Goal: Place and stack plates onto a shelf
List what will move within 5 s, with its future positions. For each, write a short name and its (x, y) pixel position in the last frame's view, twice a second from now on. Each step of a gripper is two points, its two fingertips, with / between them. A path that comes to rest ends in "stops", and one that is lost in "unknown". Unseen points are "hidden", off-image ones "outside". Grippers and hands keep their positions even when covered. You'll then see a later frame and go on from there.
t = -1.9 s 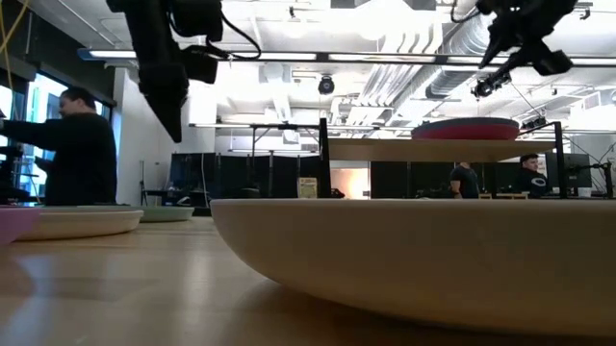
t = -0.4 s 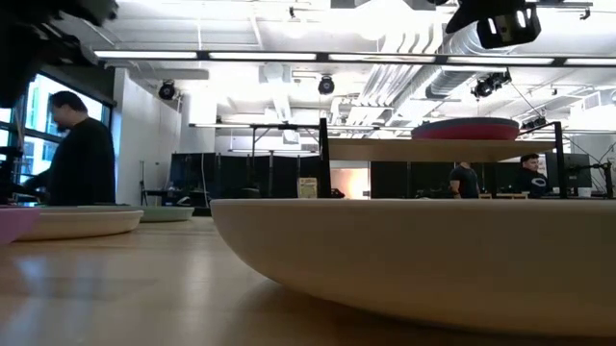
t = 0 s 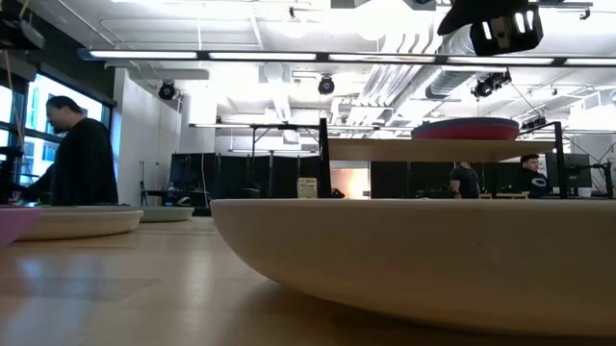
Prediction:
purple plate: (8, 225) (8, 225) (8, 225) (8, 225) (8, 225) (2, 207) hidden (19, 40) (101, 45) (213, 85) (274, 95)
robot's left gripper: outside outside outside outside outside outside outside outside (118, 98)/(118, 98) (211, 115)/(211, 115) (234, 102)/(234, 102)
robot's right gripper: (432, 4)/(442, 30) outside/(429, 25) outside/(425, 21) outside/(422, 18) outside/(422, 18) outside/(422, 18) outside/(423, 18) (398, 0)/(409, 32) (338, 18)/(348, 46) (321, 59)/(331, 76) (320, 34)/(327, 45)

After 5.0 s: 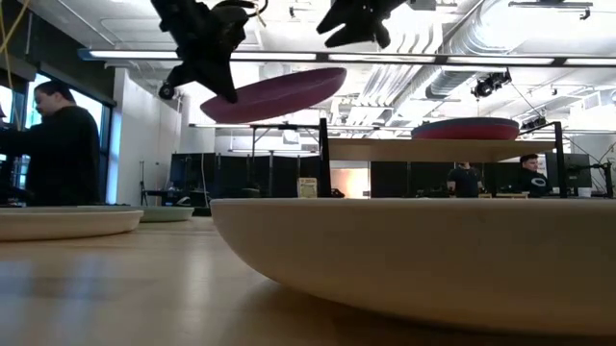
purple plate: (274, 95) (282, 96) (281, 98) (282, 98) (284, 98) (285, 98) (329, 85) (373, 71) (415, 64) (451, 80) (460, 93)
robot's left gripper: (234, 102)/(234, 102) (241, 98)/(241, 98) (241, 98)/(241, 98) (242, 97)/(242, 97) (243, 97)/(244, 96) (243, 97)/(247, 93) (257, 78)/(262, 71) (272, 54)/(277, 47) (269, 59)/(274, 52) stops
robot's right gripper: (320, 34)/(327, 45) (337, 48)/(345, 58) (332, 70)/(340, 77) (331, 88)/(339, 94) (338, 94)/(338, 94) (340, 95)/(340, 95) (370, 80)/(370, 80) (414, 75)/(414, 75) (458, 52)/(458, 52) (499, 76)/(499, 76) (515, 98)/(515, 98)

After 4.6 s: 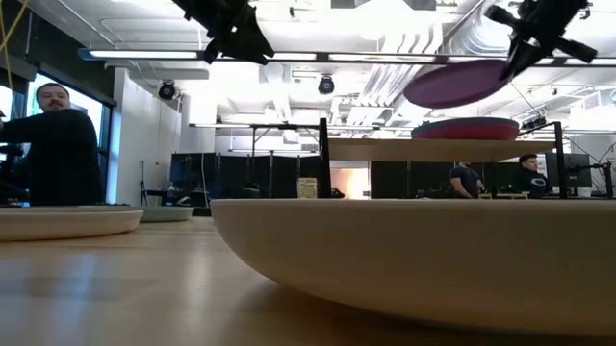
purple plate: (458, 83) (460, 95) (462, 108) (462, 117) (462, 118) (463, 116) (464, 119) stops
robot's left gripper: (267, 62)/(272, 56) (267, 62)/(272, 56) (267, 62)/(272, 56) (266, 64)/(271, 58) (266, 64)/(271, 58) (266, 64)/(271, 58) (266, 63)/(271, 58) (266, 63)/(271, 58) (268, 62)/(272, 57) (268, 60)/(271, 52) (247, 68)/(249, 59)
robot's right gripper: (502, 81)/(502, 81) (514, 100)/(514, 100) (505, 108)/(505, 108) (502, 116)/(502, 116) (502, 115)/(508, 118) (497, 113)/(508, 118) (501, 100)/(512, 105) (510, 106)/(521, 110) (496, 98)/(507, 103) (494, 53)/(502, 63) (457, 16)/(463, 29)

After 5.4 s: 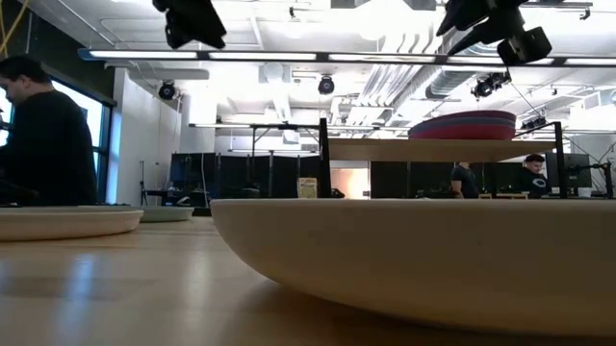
cream plate: (452, 261) (452, 261) (452, 261) (452, 261) (452, 261) (447, 236) (433, 171) (419, 107) (399, 37) (431, 48) (471, 47)
robot's left gripper: (224, 47)/(224, 37) (192, 49)/(191, 41) (188, 52)/(187, 44) (188, 52)/(187, 44) (188, 52)/(187, 44) (188, 52)/(188, 44) (188, 53)/(188, 45) (188, 53)/(188, 45) (188, 53)/(189, 45) (191, 55)/(192, 47) (200, 54)/(201, 46)
robot's right gripper: (439, 38)/(448, 52) (435, 79)/(448, 96) (456, 140)/(470, 156) (479, 173)/(494, 186) (489, 206)/(503, 217) (511, 246)/(527, 256) (524, 245)/(524, 246) (488, 153)/(488, 153) (467, 73)/(467, 73) (484, 62)/(484, 62) (514, 58)/(514, 58)

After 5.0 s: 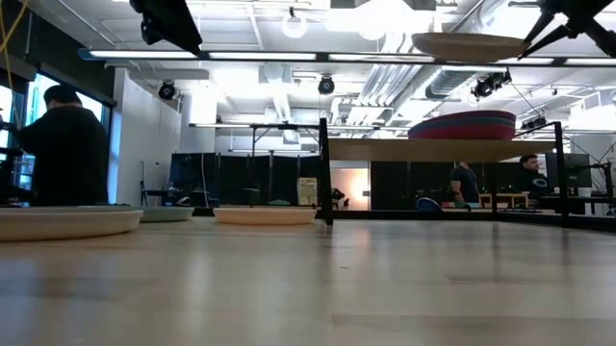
cream plate: (471, 47) (474, 43) (474, 39) (465, 64) (461, 90) (462, 108) (457, 113) (456, 112) (454, 114) stops
robot's left gripper: (200, 54)/(201, 46) (203, 64)/(205, 58) (204, 66)/(205, 60) (204, 66)/(205, 60) (204, 67)/(205, 60) (204, 66)/(205, 60) (204, 66)/(205, 60) (204, 66)/(205, 60) (205, 69)/(207, 63) (206, 73)/(208, 68) (205, 79)/(209, 75)
robot's right gripper: (514, 58)/(514, 58) (501, 41)/(501, 41) (503, 46)/(503, 46) (509, 59)/(509, 59) (508, 81)/(508, 81) (511, 97)/(511, 97) (499, 110)/(499, 110) (494, 109)/(504, 111) (487, 105)/(502, 109) (493, 93)/(508, 98) (433, 63)/(442, 72)

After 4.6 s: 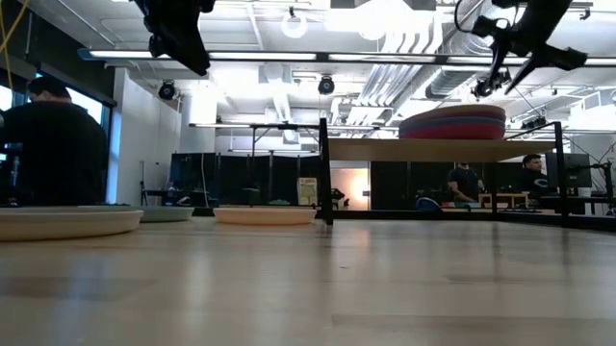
purple plate: (452, 121) (452, 121) (452, 121) (456, 121) (462, 122) stops
cream plate: (452, 117) (452, 117) (452, 117) (456, 118) (462, 118) stops
pale green plate: (141, 213) (141, 213) (141, 213) (141, 213) (141, 213) (141, 213) (141, 213) (141, 213) (141, 213) (141, 188) (141, 184)
robot's left gripper: (206, 74)/(209, 69) (205, 80)/(209, 76) (203, 85)/(208, 81) (201, 88)/(207, 84) (205, 85)/(211, 81) (206, 85)/(211, 81) (172, 130)/(178, 128) (148, 166)/(155, 165) (151, 194)/(159, 194) (140, 212)/(147, 214) (138, 215)/(145, 217)
robot's right gripper: (488, 87)/(502, 93) (423, 64)/(431, 72) (400, 103)/(401, 104) (397, 126)/(397, 126) (415, 131)/(415, 131) (394, 108)/(394, 108) (366, 27)/(366, 27) stops

